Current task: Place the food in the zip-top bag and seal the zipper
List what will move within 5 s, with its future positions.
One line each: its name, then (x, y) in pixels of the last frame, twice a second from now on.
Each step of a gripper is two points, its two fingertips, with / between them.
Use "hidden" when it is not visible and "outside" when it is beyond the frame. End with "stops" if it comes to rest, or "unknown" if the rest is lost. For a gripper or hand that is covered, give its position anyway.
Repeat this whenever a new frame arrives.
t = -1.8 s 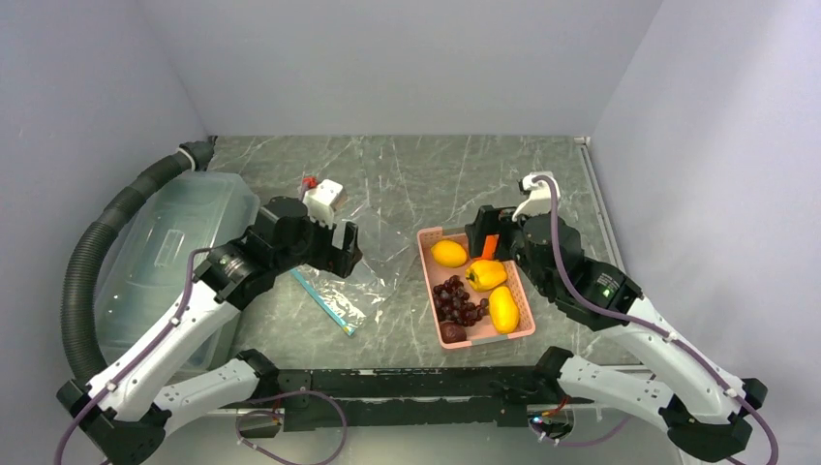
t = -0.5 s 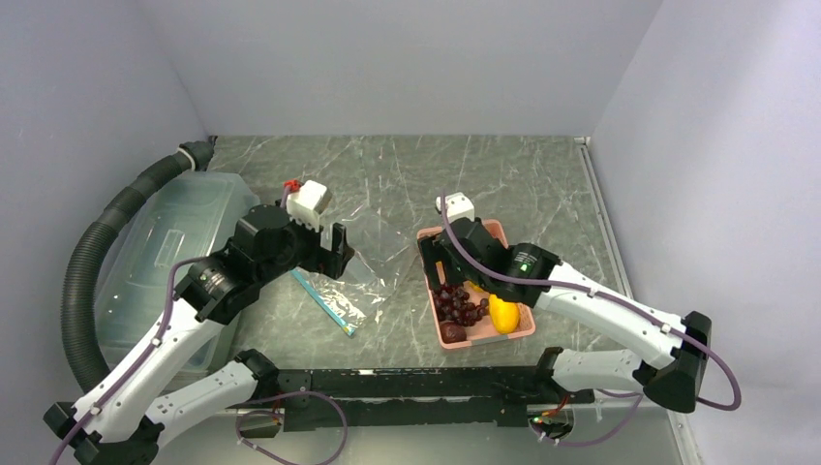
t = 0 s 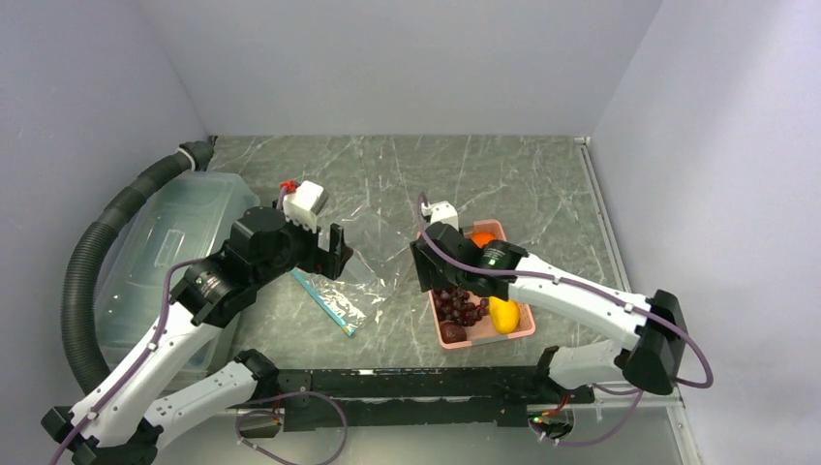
pink plastic basket: (476, 284) (476, 284) (476, 284) (474, 279) (488, 272) (499, 261) (506, 251) (499, 244) stops
yellow lemon: hidden (449, 253) (449, 253) (443, 251) (459, 241) (473, 230) (481, 221) (476, 216) stops
orange fruit: (484, 245) (484, 245) (484, 245) (475, 240) (491, 234) (506, 225) (515, 216) (508, 211) stops
yellow mango: (503, 310) (503, 310) (503, 310) (502, 303) (513, 297) (524, 287) (530, 276) (523, 268) (523, 268) (523, 268) hidden
bunch of dark red grapes: (458, 302) (458, 302) (458, 302) (458, 299) (470, 290) (481, 279) (488, 268) (481, 261) stops
dark red plum: (453, 331) (453, 331) (453, 331) (456, 328) (466, 318) (476, 305) (483, 293) (476, 284) stops
robot's left gripper: (316, 233)/(352, 250) (314, 232)/(350, 249) (313, 232)/(349, 248) (314, 232)/(350, 249) (314, 232)/(351, 249) (313, 232)/(350, 248) (313, 232)/(350, 248) (313, 231)/(350, 248) (312, 231)/(349, 247) (301, 229)/(340, 244) (282, 227)/(324, 238)
robot's right gripper: (422, 276)/(446, 268) (419, 283)/(438, 277) (422, 288)/(433, 285) (427, 285)/(428, 285) (440, 275)/(440, 274) (462, 259)/(463, 259) (460, 250)/(461, 250) (453, 243)/(456, 243) (443, 229)/(460, 228) (408, 239)/(438, 230) (373, 263)/(405, 248)

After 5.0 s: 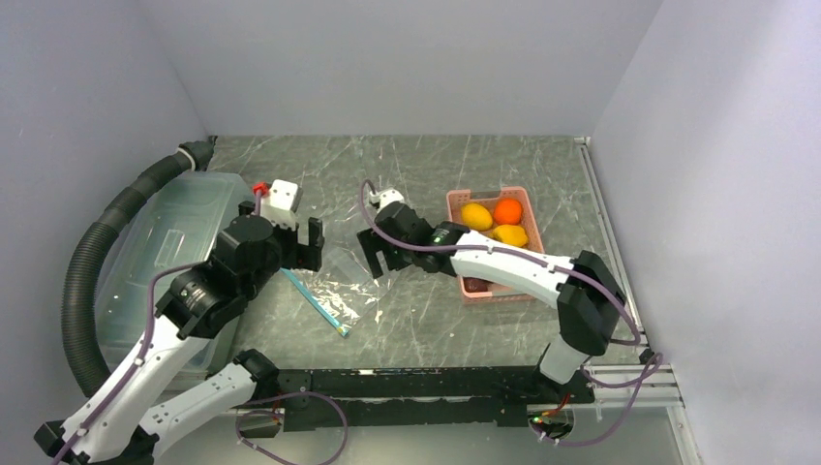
clear zip-top bag with blue zipper: (349, 267) (349, 267) (349, 267) (349, 267) (349, 267) (347, 264) (349, 260) (362, 255) (381, 246) (389, 244) (395, 243)
robot's left gripper: (280, 227)/(323, 238) (276, 226)/(319, 236) (276, 226)/(319, 236) (276, 226)/(320, 236) (277, 226)/(320, 236) (280, 228)/(323, 238) (282, 229)/(324, 239) (295, 233)/(335, 247) (320, 239)/(352, 262) (335, 244)/(362, 270) (347, 250)/(368, 277)
robot's right gripper: (372, 264)/(403, 250) (365, 296)/(396, 290) (365, 304)/(389, 305) (357, 304)/(377, 309) (360, 304)/(372, 308) (365, 299)/(369, 301) (375, 293)/(375, 293) (384, 281)/(384, 281) (401, 259)/(401, 259) (407, 242)/(407, 242) (413, 219)/(413, 219)

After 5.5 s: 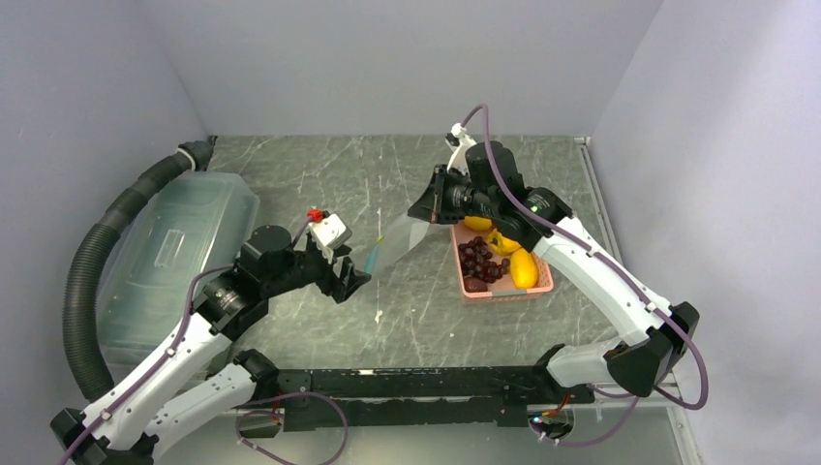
clear zip-top bag with blue zipper: (402, 240) (400, 241) (399, 243) (394, 244) (389, 244) (390, 254) (392, 248) (389, 245) (389, 238) (375, 233) (359, 228)
robot's left gripper: (352, 250)/(370, 275) (350, 248)/(367, 269) (350, 247)/(366, 267) (350, 247)/(366, 266) (351, 245)/(367, 264) (355, 248)/(365, 263) (357, 252)/(366, 267) (365, 261)/(365, 261) (363, 260)/(363, 260) (354, 251)/(354, 251) (342, 240)/(342, 240)
robot's right gripper: (410, 211)/(410, 211) (408, 212)/(408, 212) (404, 215)/(404, 215) (396, 216)/(396, 216) (389, 215)/(389, 215) (392, 218)/(392, 218) (396, 213)/(396, 213) (395, 205)/(395, 205) (399, 211)/(399, 211) (405, 213)/(425, 219) (407, 215)/(427, 220)

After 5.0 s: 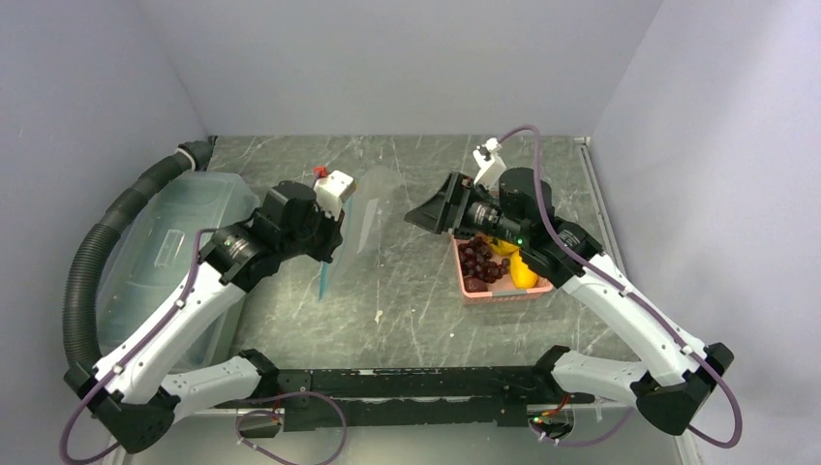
clear zip-top bag with blue zipper: (358, 227) (351, 235) (349, 239) (348, 240) (345, 240) (350, 240) (359, 239) stops
robot's left gripper: (342, 240)/(342, 240) (343, 243)/(343, 243) (348, 246)/(348, 246) (349, 247)/(349, 247) (345, 249)/(345, 249) (344, 248)/(344, 248) (347, 242)/(347, 242) (349, 242)/(349, 242) (353, 247)/(353, 247) (349, 245)/(349, 245) (331, 227)/(331, 227)
robot's right gripper: (406, 216)/(426, 220) (370, 239)/(394, 238) (357, 238)/(380, 238) (349, 238)/(372, 238) (346, 237)/(363, 237) (346, 235)/(350, 235) (361, 243)/(365, 243) (367, 246)/(376, 246) (361, 244)/(369, 245) (365, 246)/(365, 246) (377, 245)/(377, 245)

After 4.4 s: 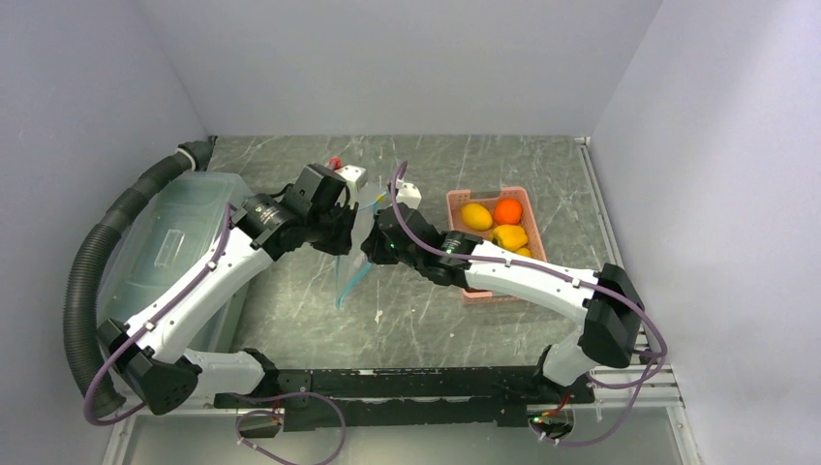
clear zip-top bag with blue zipper: (362, 240) (361, 235) (365, 236) (372, 238) (366, 236) (367, 235) (376, 227) (387, 214) (377, 213) (365, 224) (363, 244)
robot's left gripper: (351, 246)/(351, 246) (333, 228)/(333, 228) (329, 226)/(329, 226) (344, 231)/(344, 231) (347, 232)/(347, 232) (347, 225)/(347, 225) (345, 218)/(345, 218) (346, 219)/(346, 219) (339, 217)/(339, 217) (338, 218)/(338, 218) (343, 235)/(343, 235)
robot's right gripper: (364, 245)/(364, 245) (376, 245)/(376, 245) (383, 249)/(383, 249) (384, 246)/(384, 246) (381, 228)/(381, 228) (379, 206)/(379, 206) (403, 252)/(403, 252) (433, 226)/(433, 226) (419, 218)/(419, 218) (400, 236)/(400, 236) (402, 250)/(402, 250)

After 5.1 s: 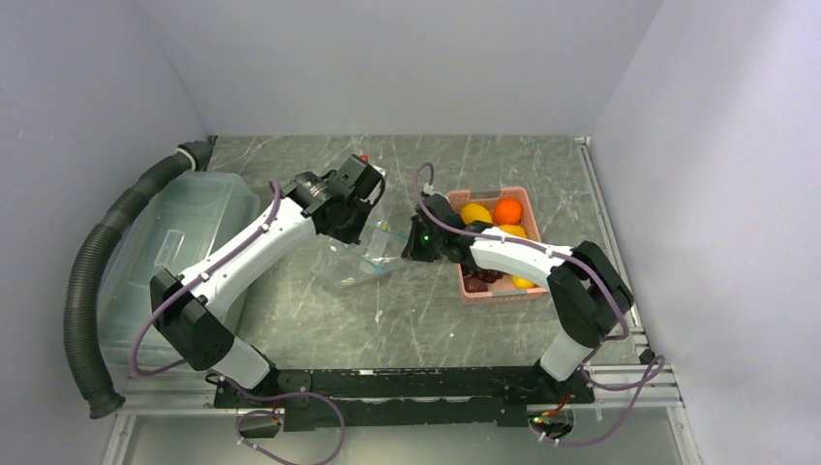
clear zip-top bag with blue zipper: (364, 249) (377, 247) (383, 238) (386, 233) (366, 229) (346, 225) (346, 229) (349, 232) (352, 234) stops
robot's left gripper: (347, 236)/(347, 236) (356, 237)/(356, 237) (351, 228)/(351, 228) (349, 227)/(349, 227) (341, 221)/(341, 221) (315, 198)/(315, 198) (332, 222)/(332, 222) (350, 225)/(350, 225) (353, 227)/(353, 227) stops
robot's right gripper: (406, 255)/(406, 255) (420, 260)/(420, 260) (422, 248)/(431, 249) (425, 234)/(443, 237) (437, 227)/(457, 228) (438, 230)/(459, 231) (456, 232)/(478, 232) (475, 240)/(500, 239) (498, 235)/(525, 236) (498, 232)/(527, 237) (492, 228)/(525, 243)

